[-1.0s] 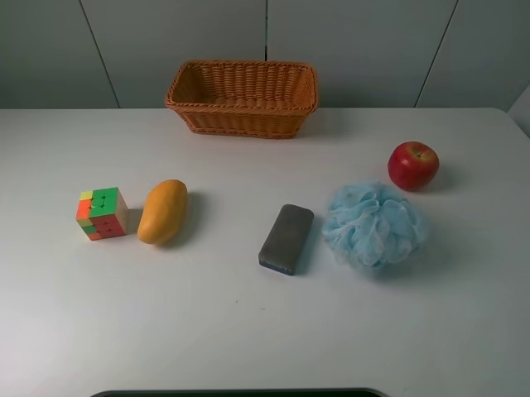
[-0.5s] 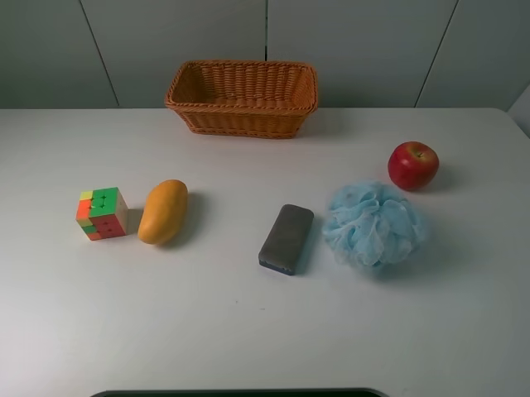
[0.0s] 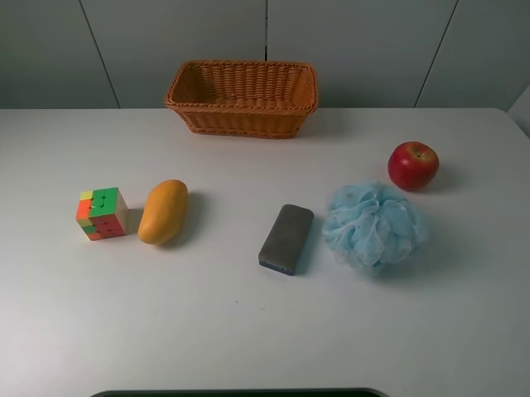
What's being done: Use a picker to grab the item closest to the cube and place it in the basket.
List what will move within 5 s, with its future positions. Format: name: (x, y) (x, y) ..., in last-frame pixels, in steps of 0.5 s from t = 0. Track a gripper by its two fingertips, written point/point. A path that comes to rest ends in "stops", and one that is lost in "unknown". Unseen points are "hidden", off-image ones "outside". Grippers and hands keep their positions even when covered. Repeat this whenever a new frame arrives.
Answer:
yellow-orange mango: (163, 212) (163, 212) (163, 212) (163, 212) (164, 212) (166, 212) (167, 209) (183, 59) (233, 33) (246, 61) (257, 89)
black robot gripper: outside outside (0, 51)/(51, 52) (108, 152)/(167, 153) (136, 195)/(185, 196) (146, 217)/(186, 217) (147, 215)/(187, 216) (158, 68)/(203, 64) (224, 50)/(246, 43) (244, 84)/(265, 73) (246, 93)/(270, 80)

